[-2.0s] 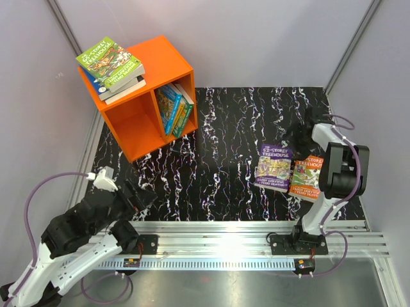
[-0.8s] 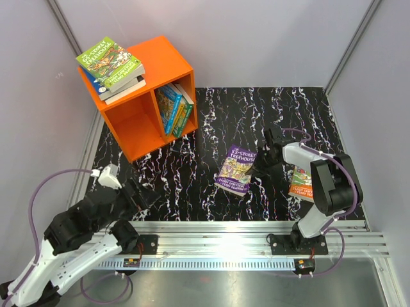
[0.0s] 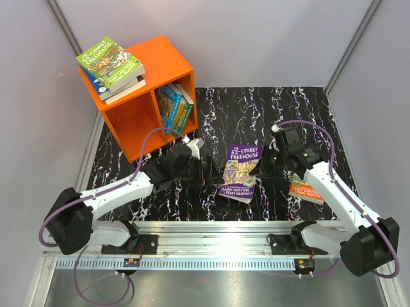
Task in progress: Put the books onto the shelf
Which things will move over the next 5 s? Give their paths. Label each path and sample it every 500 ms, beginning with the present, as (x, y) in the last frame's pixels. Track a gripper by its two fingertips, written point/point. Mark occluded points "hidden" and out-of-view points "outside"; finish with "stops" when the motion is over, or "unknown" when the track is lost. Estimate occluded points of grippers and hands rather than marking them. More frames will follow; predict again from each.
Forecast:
purple paperback book: (241, 172) (234, 173) (231, 172) (226, 171) (206, 167) (175, 164) (145, 145) (138, 133) (141, 127) (138, 124) (144, 126)
robot's left gripper: (207, 182)/(224, 181) (224, 175)/(235, 176) (211, 176)/(225, 177) (220, 166)/(224, 166) (211, 177)/(215, 177) (169, 164)/(174, 164) (133, 153)/(137, 152) (139, 141)/(144, 140) (139, 127)/(144, 127) (135, 124)/(139, 125) (131, 131)/(147, 133)
robot's right gripper: (253, 175)/(253, 175) (245, 175)/(245, 175) (244, 173)/(244, 173) (238, 175)/(238, 175) (234, 163)/(246, 170) (231, 158)/(244, 166) (229, 162)/(243, 171) (225, 167)/(239, 176) (221, 172)/(235, 181) (220, 186)/(234, 194) (217, 188)/(231, 196)

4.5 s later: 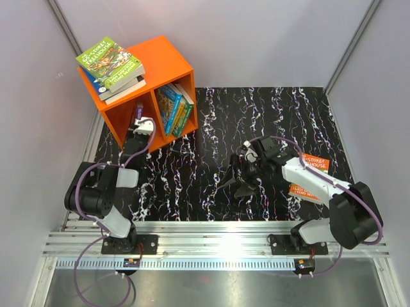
purple paperback book: (138, 123) (144, 126) (144, 128) (146, 131) (146, 134) (145, 135) (144, 135) (143, 135) (141, 131) stops
robot's left gripper: (135, 124)/(139, 124) (130, 132)/(148, 134) (125, 137)/(147, 137) (129, 130)/(152, 128) (137, 134)/(154, 133) (156, 159)/(156, 159) (159, 172)/(159, 172) (157, 153)/(157, 153) (148, 151)/(148, 151) (146, 151)/(146, 151) (155, 150)/(155, 150)
robot's right gripper: (220, 186)/(234, 195) (217, 188)/(231, 196) (217, 188)/(231, 196) (218, 188)/(232, 195) (215, 182)/(228, 189) (207, 166)/(218, 172) (213, 172)/(224, 178) (213, 174)/(225, 181) (215, 170)/(227, 177) (217, 169)/(229, 176) (233, 147)/(248, 156)

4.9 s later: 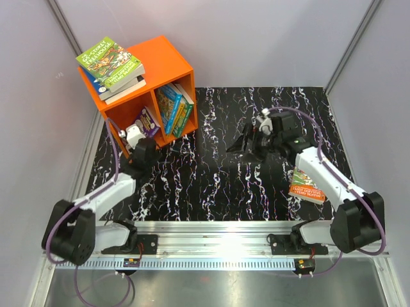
orange paperback book: (309, 178) (309, 178) (309, 178) (309, 175) (288, 162) (264, 165) (241, 155) (231, 152) (208, 159) (198, 168) (200, 172)
robot's left gripper: (152, 149)/(152, 149) (180, 176)/(180, 176) (184, 197)/(184, 197) (179, 201)/(179, 201) (175, 201)/(183, 200) (177, 178)/(197, 176) (210, 155)/(221, 152) (227, 145)/(228, 144) (208, 150)/(212, 151) (202, 159)/(207, 162) (206, 166)/(211, 170)
robot's right gripper: (228, 152)/(241, 160) (290, 132)/(305, 147) (313, 170)/(325, 188) (317, 167)/(325, 185) (304, 165)/(304, 165) (276, 158)/(276, 158) (257, 148)/(257, 148) (248, 151)/(248, 151) (248, 132)/(258, 147) (221, 145)/(232, 162) (209, 151)/(217, 162)

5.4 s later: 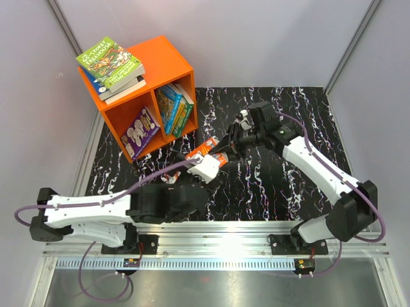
orange paperback book: (196, 162) (156, 143) (148, 137) (148, 133) (143, 127) (140, 126) (140, 127) (139, 128) stops
robot's left gripper: (185, 160)/(209, 174) (140, 165)/(163, 169) (123, 162)/(144, 162) (121, 164)/(141, 163) (127, 166)/(149, 165) (131, 168)/(153, 168) (130, 169)/(153, 168) (128, 169)/(150, 168) (127, 170)/(148, 169) (126, 172)/(147, 170) (144, 185)/(144, 185)
robot's right gripper: (210, 154)/(212, 158) (166, 129)/(170, 130) (161, 134)/(166, 134) (153, 128)/(158, 129) (147, 122)/(152, 122) (145, 123)/(150, 123) (147, 126)/(151, 126) (145, 127)/(149, 127) (142, 128)/(146, 128) (131, 120)/(150, 123) (135, 120)/(145, 122)

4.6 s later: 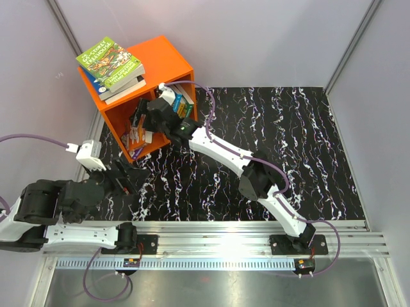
orange paperback book: (137, 129) (136, 129) (137, 128) (138, 126) (138, 124) (139, 121) (139, 119) (137, 118) (137, 120) stops
robot's left gripper: (127, 172)/(148, 171) (141, 185)/(141, 185) (163, 180)/(163, 180) (144, 164)/(144, 164) (153, 157)/(153, 157) (155, 147)/(155, 147) (153, 133)/(153, 133) (156, 132)/(156, 132) (156, 137)/(159, 136) (142, 157)/(163, 154) (121, 155)/(146, 154)
robot's right gripper: (131, 119)/(150, 123) (135, 120)/(145, 122) (137, 119)/(146, 121) (139, 118)/(146, 120) (144, 118)/(150, 120) (146, 116)/(152, 118) (153, 124)/(161, 126) (173, 116)/(183, 118) (207, 145)/(223, 146) (223, 150)/(243, 149) (241, 171)/(255, 170)

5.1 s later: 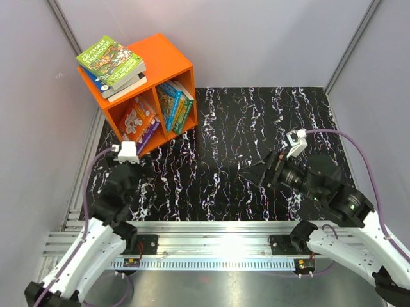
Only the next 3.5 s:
robot's left gripper: (124, 158)/(148, 158) (111, 158)/(133, 152) (115, 158)/(136, 153) (114, 154)/(136, 148) stops
robot's right gripper: (239, 170)/(253, 169) (240, 170)/(258, 170) (250, 172)/(267, 171) (246, 167)/(266, 166) (247, 151)/(269, 147) (281, 145)/(302, 150) (283, 145)/(302, 148) (283, 139)/(303, 142)

